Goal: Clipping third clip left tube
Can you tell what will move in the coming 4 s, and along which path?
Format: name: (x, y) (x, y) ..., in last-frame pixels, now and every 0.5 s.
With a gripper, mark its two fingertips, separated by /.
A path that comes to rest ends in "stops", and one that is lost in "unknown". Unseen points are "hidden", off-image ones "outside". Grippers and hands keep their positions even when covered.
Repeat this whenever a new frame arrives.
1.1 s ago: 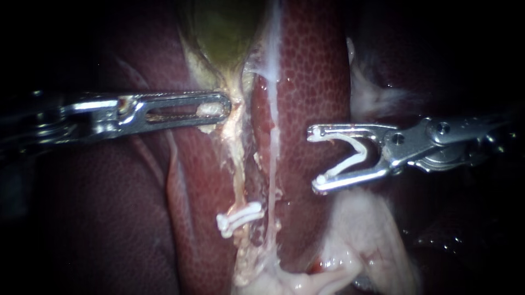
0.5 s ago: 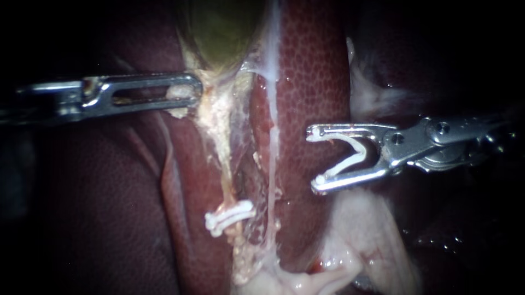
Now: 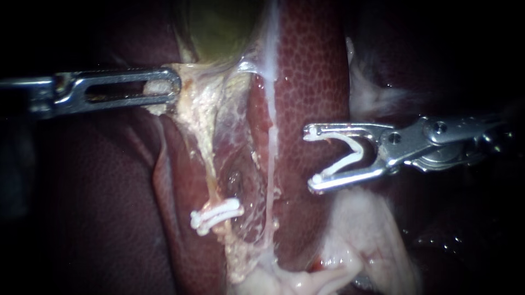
white surgical clip: (337, 154) (296, 157) (243, 162) (215, 183) (200, 187) (195, 182) (195, 177) (197, 173) (198, 170)
yellowish duct tube: (211, 168) (211, 168) (208, 168) (200, 169) (198, 170) (200, 170) (201, 170) stops
right gripper: (304, 130)/(310, 188) (265, 134)/(268, 190) (217, 141)/(214, 192) (192, 162)/(191, 214) (172, 167)/(177, 218) (166, 162)/(172, 209) (166, 162)/(170, 200) (166, 164)/(169, 190) (166, 166)/(167, 180)

